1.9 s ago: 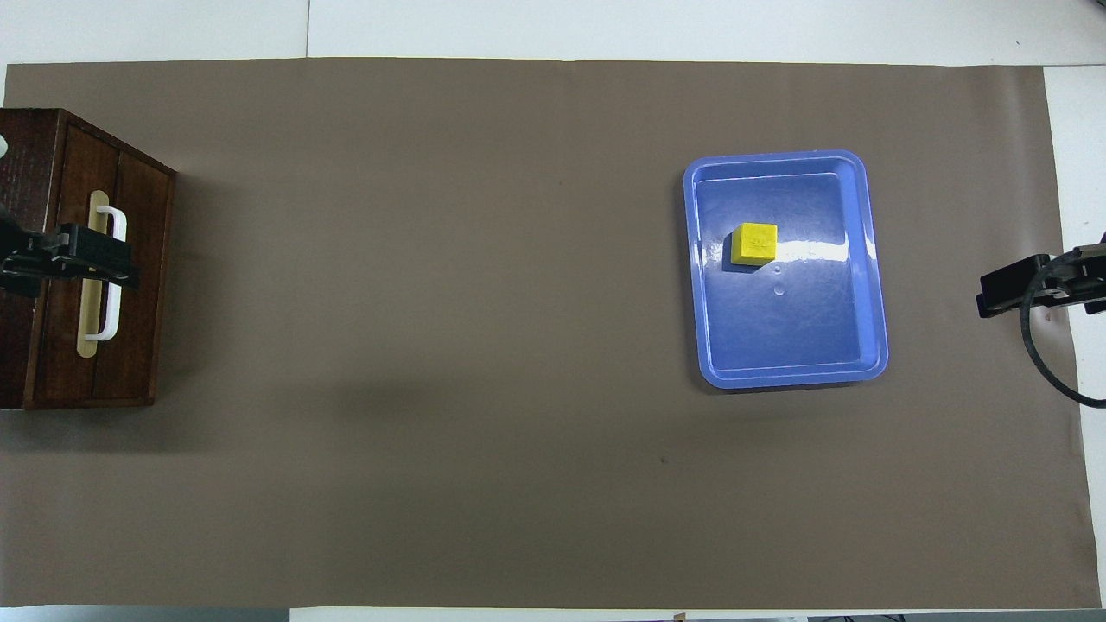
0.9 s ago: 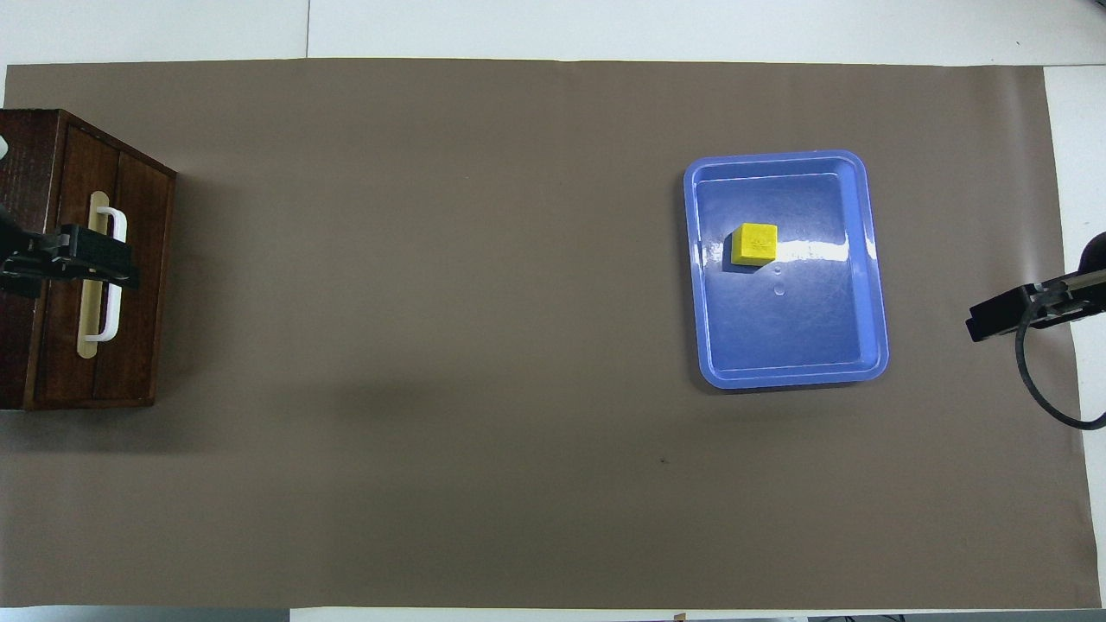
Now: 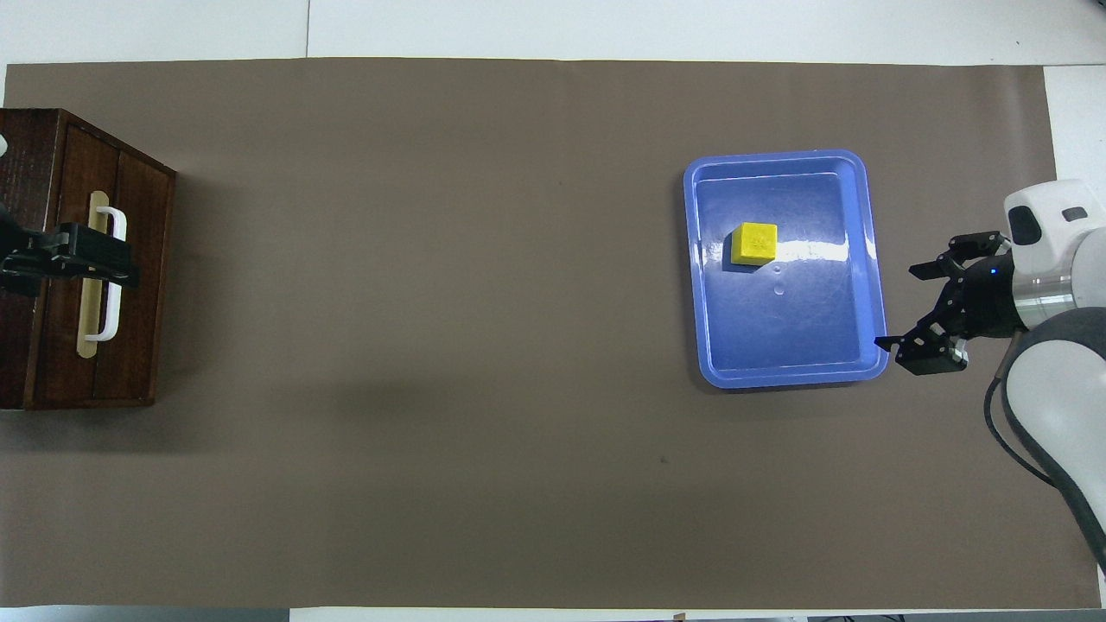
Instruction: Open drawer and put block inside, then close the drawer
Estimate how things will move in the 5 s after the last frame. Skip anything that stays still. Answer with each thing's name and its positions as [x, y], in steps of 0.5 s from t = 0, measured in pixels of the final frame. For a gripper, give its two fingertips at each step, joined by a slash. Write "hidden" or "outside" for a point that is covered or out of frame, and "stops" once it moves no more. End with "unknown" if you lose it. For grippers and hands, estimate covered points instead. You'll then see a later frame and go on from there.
yellow block: [754, 244] [754, 244] [754, 244] [754, 244] [754, 244] [754, 244] [753, 243] [752, 240] [745, 235] [718, 240] [655, 262]
wooden drawer with white handle: [80, 266] [80, 266] [80, 266] [80, 266] [80, 266] [80, 266] [80, 266] [80, 266] [107, 264] [121, 264] [123, 264]
robot's left gripper: [126, 276]/[32, 285] [126, 276]/[32, 285] [126, 276]/[32, 285] [126, 276]/[32, 285] [120, 273]/[26, 284] [151, 254]/[59, 255] [180, 256]/[99, 248] [182, 258]/[103, 248] [250, 243]/[174, 241] [335, 242]/[263, 247] [311, 232]/[233, 239]
robot's right gripper: [915, 275]/[883, 341] [836, 241]/[824, 307] [801, 212]/[794, 276] [771, 209]/[771, 270] [767, 209]/[768, 270] [760, 206]/[760, 267] [756, 211]/[756, 268] [751, 222]/[751, 257] [743, 219]/[743, 254] [722, 217]/[724, 257] [650, 243]/[653, 286]

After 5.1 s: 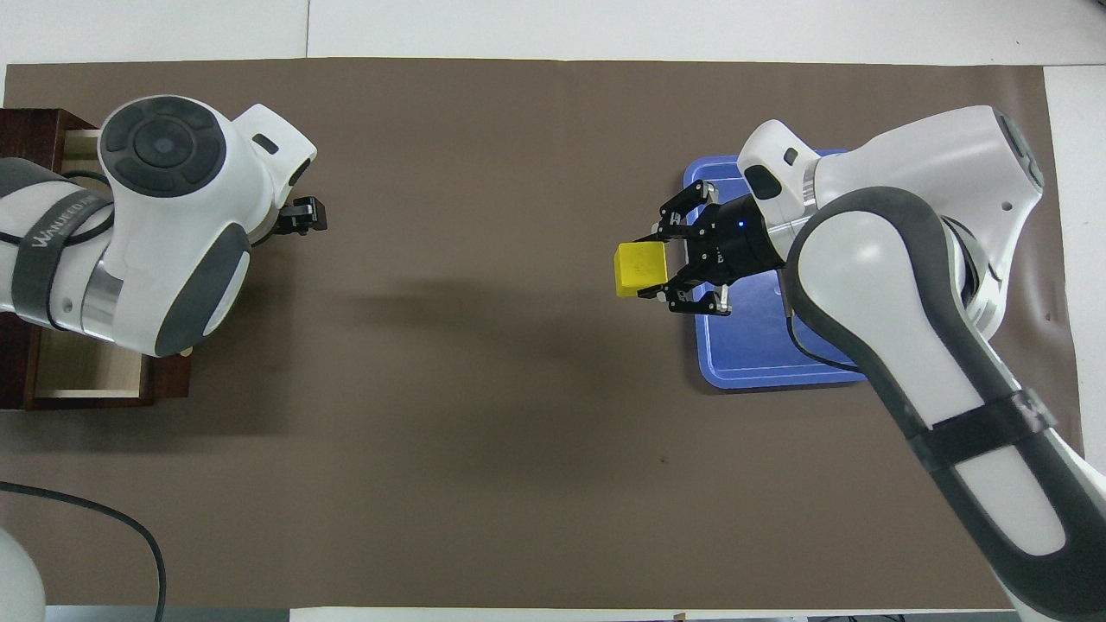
yellow block: [641, 268] [565, 282] [527, 294] [490, 305] [477, 309] [478, 309] [480, 311] [473, 308] [464, 304] [330, 274] [119, 241]
robot's left gripper: [296, 224]/[215, 230] [266, 202]/[190, 226] [309, 181]/[271, 250] [404, 223]/[396, 301] [430, 254]/[427, 335] [453, 275]/[451, 357] [462, 285]/[462, 336] [462, 286]/[462, 334] [460, 285]/[460, 333] [307, 245]/[307, 297] [22, 200]/[26, 254]
robot's right gripper: [636, 248]/[640, 291] [558, 263]/[561, 308] [496, 286]/[497, 332] [483, 286]/[482, 332] [481, 287]/[479, 334] [481, 287]/[479, 333] [482, 289]/[481, 335] [481, 289]/[481, 335] [496, 264]/[492, 343] [514, 257]/[509, 336] [650, 225]/[634, 300]

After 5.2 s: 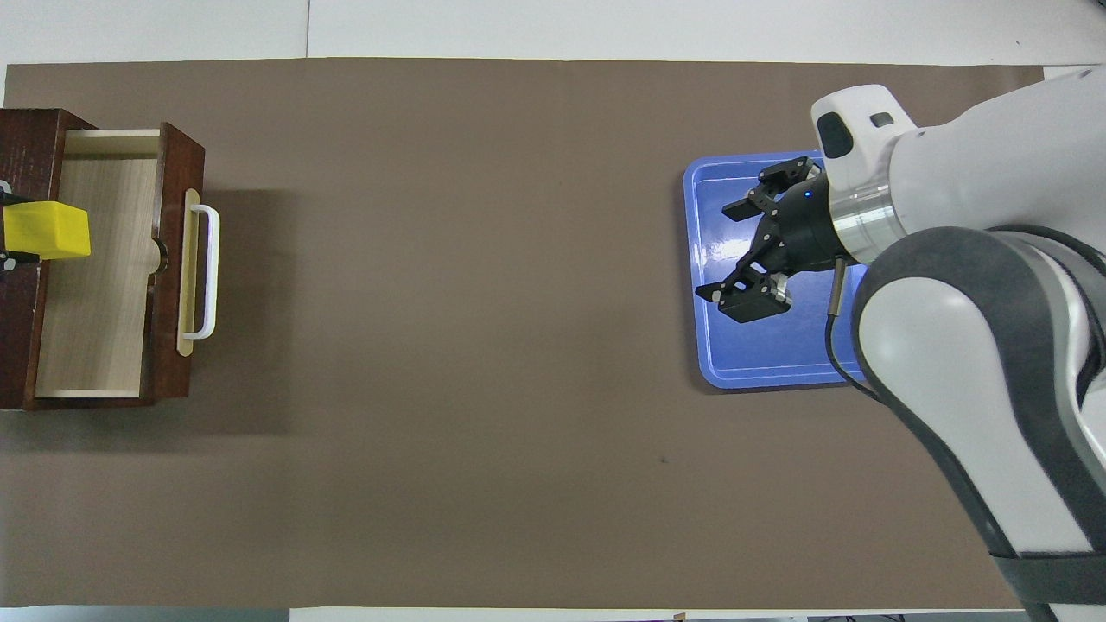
yellow block: [47, 230] [105, 246] [123, 264] [124, 276] [124, 276] [124, 276] [105, 278] hidden hidden hidden hidden
wooden drawer with white handle: [123, 264] [123, 264] [123, 264] [123, 264] [123, 264] [123, 264] [110, 266] [89, 266] [80, 266] stops
robot's left gripper: [13, 203]/[17, 253] [84, 221]/[84, 265] [103, 241]/[100, 284] [98, 246]/[94, 302] [71, 190]/[68, 274] [211, 211]/[202, 285] [165, 216]/[157, 288] [88, 217]/[86, 290] [68, 221]/[63, 294] [71, 201]/[43, 279] [115, 245]/[35, 294]
robot's right gripper: [724, 216]/[699, 290] [893, 209]/[855, 275] [1016, 242]/[957, 292] [1055, 294]/[968, 304] [1074, 312]/[978, 311] [1047, 296]/[956, 296] stops

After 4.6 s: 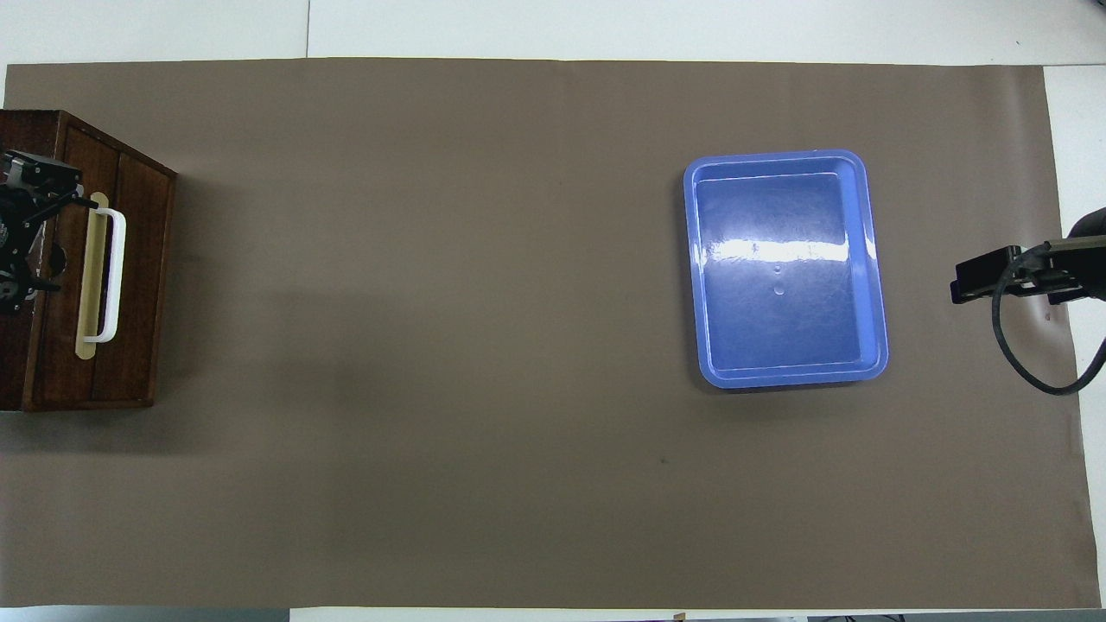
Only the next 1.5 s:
robot's left gripper: [80, 203]/[44, 279] [115, 251]/[30, 294] [121, 279]/[28, 298] [130, 289]/[35, 298]

